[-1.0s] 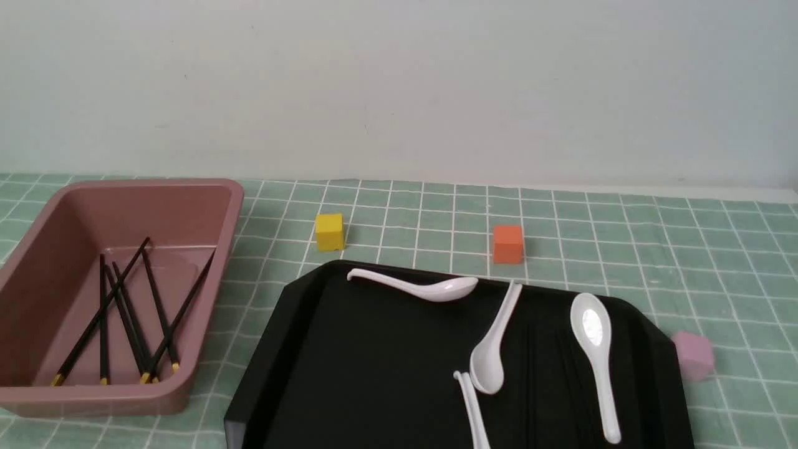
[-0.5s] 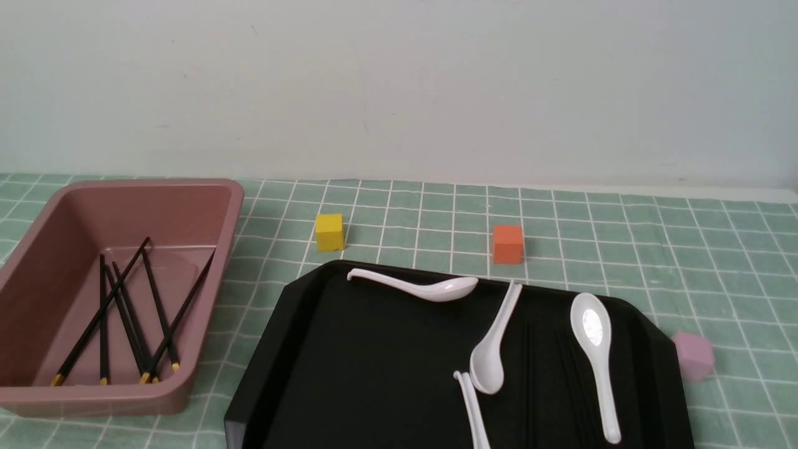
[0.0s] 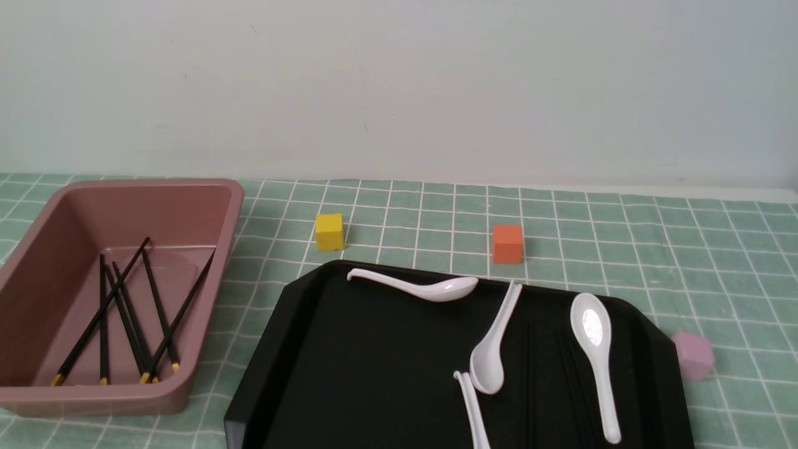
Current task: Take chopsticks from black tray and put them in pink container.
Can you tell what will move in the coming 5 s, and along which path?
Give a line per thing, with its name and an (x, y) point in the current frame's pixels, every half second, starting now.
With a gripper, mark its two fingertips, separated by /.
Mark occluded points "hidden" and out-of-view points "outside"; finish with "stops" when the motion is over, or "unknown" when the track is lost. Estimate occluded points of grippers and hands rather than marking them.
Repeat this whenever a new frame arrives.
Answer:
black chopstick with gold band: (529, 394) (529, 394) (529, 394) (529, 394) (529, 394) (529, 394) hidden hidden (522, 362) (408, 287) (148, 220)
black chopstick with gold band: (534, 394) (534, 394) (534, 394) (534, 394) (534, 394) (534, 394) hidden hidden (529, 362) (416, 287) (155, 220)
robot's right gripper: outside outside outside (665, 433)/(667, 433) (528, 443)/(545, 443) (520, 433)/(561, 437) (518, 440)/(558, 446) outside (594, 422)/(611, 422) (416, 263)/(431, 264) (145, 233)/(161, 234)

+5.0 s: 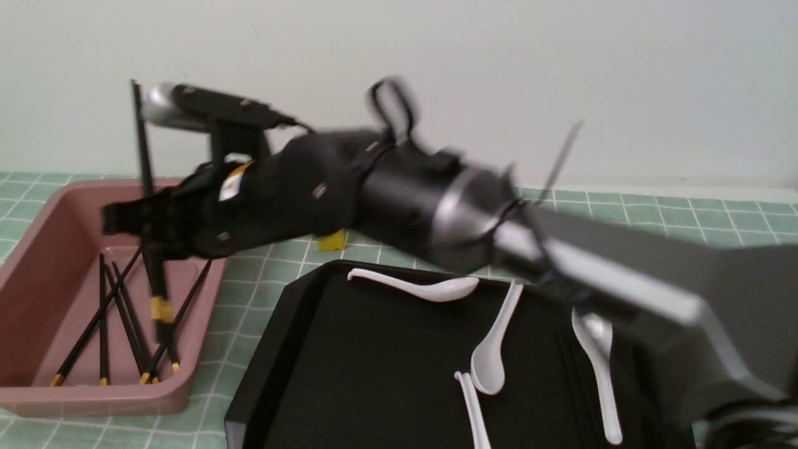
black chopstick with gold band: (148, 220) (141, 314) (117, 322) stops
black chopstick with gold band: (155, 220) (162, 312) (152, 316) stops
robot's right gripper: (145, 233)/(161, 234) (111, 283)/(145, 280) (253, 173)/(254, 173) (617, 186)/(617, 186) (723, 374)/(724, 373) (720, 378)/(721, 376) (746, 399)/(748, 395) outside outside stops

